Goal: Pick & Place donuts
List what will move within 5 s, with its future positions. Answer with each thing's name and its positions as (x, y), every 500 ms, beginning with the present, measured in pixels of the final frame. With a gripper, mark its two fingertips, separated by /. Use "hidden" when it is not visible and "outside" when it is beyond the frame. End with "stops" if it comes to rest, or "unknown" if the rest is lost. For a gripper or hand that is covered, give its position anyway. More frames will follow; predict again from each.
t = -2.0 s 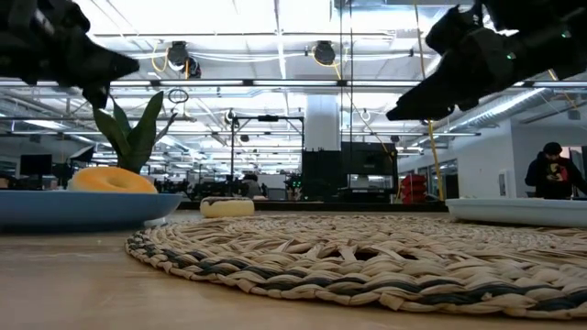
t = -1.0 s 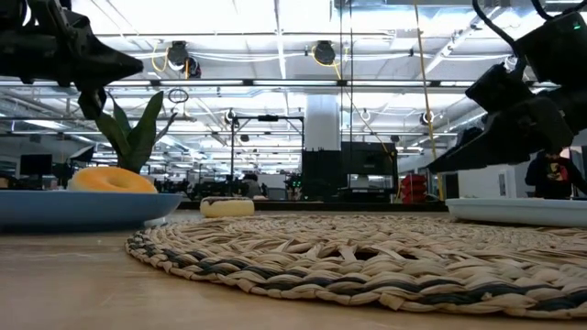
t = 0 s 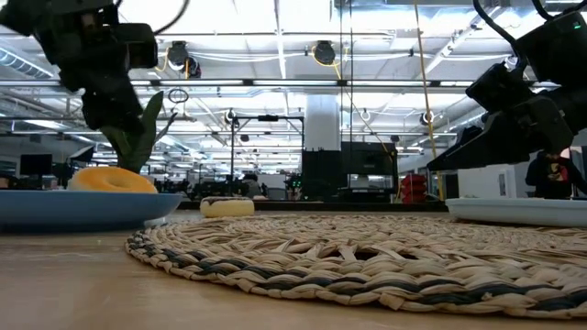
donut with mint-green icing: (113, 184) (113, 182) (113, 183) (113, 184) (127, 186) (128, 188) (130, 190) (132, 192) (158, 149) (184, 105) (210, 61)
blue plate: (64, 211) (64, 211) (64, 211) (64, 211) (79, 212) stops
robot's left gripper: (146, 133)/(145, 115) (112, 180)/(111, 170) (118, 175)/(115, 166) (109, 170)/(113, 165) (123, 183)/(122, 175) (155, 143)/(152, 131) (154, 171)/(154, 160) (144, 211)/(140, 196) (152, 187)/(151, 184) (194, 123)/(194, 123) (215, 48)/(215, 50)

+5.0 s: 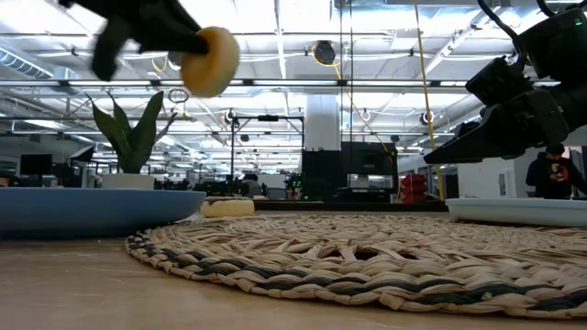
donut with mint-green icing: (210, 61) (247, 60) (278, 35) (291, 0) hidden hidden hidden hidden hidden hidden (255, 0)
robot's left gripper: (215, 48)/(215, 50) (245, 64)/(244, 67) (284, 15)/(284, 16) outside outside outside outside outside outside outside outside
robot's right gripper: (450, 177)/(437, 179) (451, 178)/(436, 177) (427, 81)/(416, 96) (369, 17)/(360, 44) outside outside outside outside outside outside outside

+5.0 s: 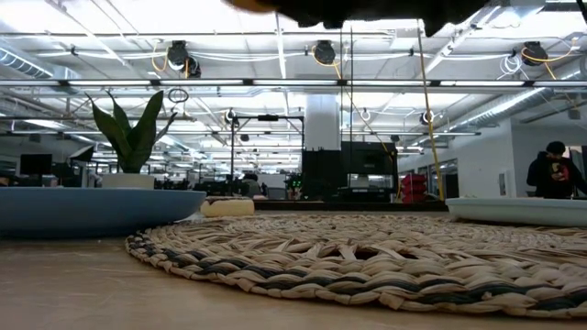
donut with mint-green icing: (255, 0) (148, 84) (128, 154) (117, 172) (171, 183) stops
robot's right gripper: outside (166, 101)/(166, 99) (144, 167)/(144, 163) (143, 168)/(150, 155) (193, 149)/(198, 143) (211, 139)/(221, 133) (229, 180)/(244, 179) (232, 199)/(249, 193) (226, 203)/(243, 198) (225, 202)/(241, 199) (220, 206)/(236, 202)

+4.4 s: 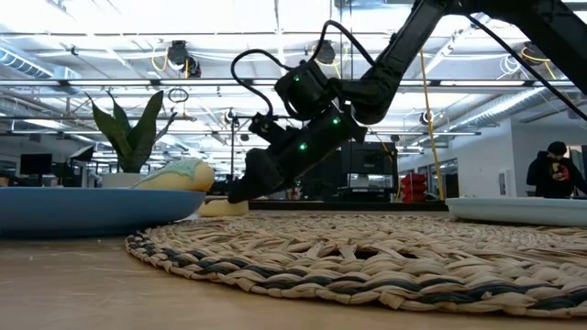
donut with chocolate icing: (222, 207) (220, 207) (219, 207) (215, 206) (206, 207) (203, 207) (200, 207) (194, 206) (191, 203) (223, 167) (275, 108)
robot's right gripper: (227, 203)/(243, 200) (222, 210)/(238, 206) (220, 203)/(233, 201) (224, 202)/(230, 201) (225, 163)/(226, 163) (217, 196)/(228, 193) (216, 203)/(233, 201) (199, 214)/(217, 212) (198, 205)/(210, 204) (201, 198)/(202, 198) (242, 138)/(242, 138)

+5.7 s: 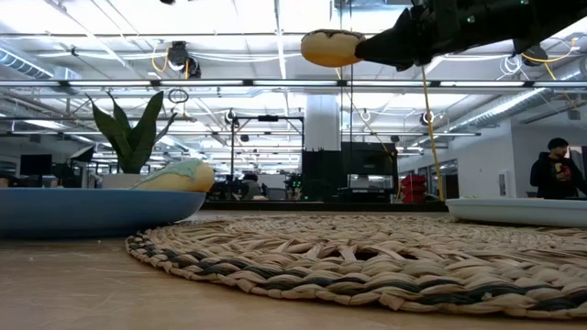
donut with chocolate icing: (333, 48) (333, 40) (329, 25) (329, 24) (333, 21) (334, 22) (335, 21) (306, 21) (257, 23) (163, 35) (53, 121)
robot's left gripper: outside (268, 29)/(271, 23) (286, 35)/(293, 9) (298, 28)/(303, 2) (319, 24)/(326, 2) (318, 27)/(325, 12) (322, 18)/(323, 15) (322, 9)/(323, 8) (261, 15)/(261, 15) (141, 20)/(141, 19) (23, 104)/(22, 103)
robot's right gripper: (349, 52)/(349, 52) (350, 48)/(350, 48) (346, 30)/(346, 30) (346, 31)/(346, 31) (346, 30)/(346, 31) (346, 32)/(346, 32) (346, 31)/(346, 32) (351, 27)/(347, 39) (396, 14)/(385, 31) (408, 8)/(396, 25) (407, 5)/(396, 24)

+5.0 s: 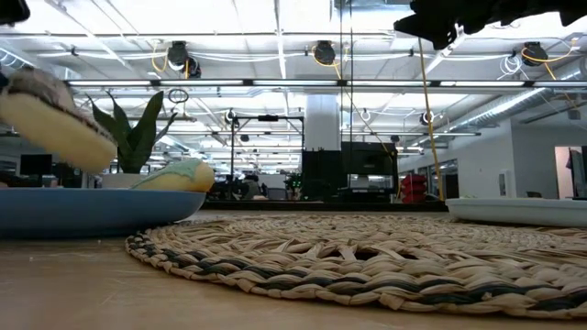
donut with mint-green icing: (171, 183) (171, 183) (185, 186) stops
donut with chocolate icing: (53, 121) (39, 171) (79, 176) (63, 183) (60, 190) stops
blue plate: (76, 213) (76, 213) (91, 212) stops
robot's left gripper: (23, 104)/(22, 103) (13, 171)/(11, 168) (50, 182)/(44, 165) (37, 175)/(12, 138) (122, 34)/outside (153, 19)/outside (155, 79)/(145, 57) (155, 102)/(143, 82) (156, 107)/(145, 88) stops
robot's right gripper: (407, 5)/(396, 24) (406, 1)/(395, 20) (407, 2)/(395, 21) (407, 2)/(395, 21) outside/(400, 14) outside/(438, 15) (487, 9)/(464, 27) (498, 23)/(472, 43) (494, 52)/(466, 70) (492, 64)/(464, 81) (493, 67)/(464, 84)

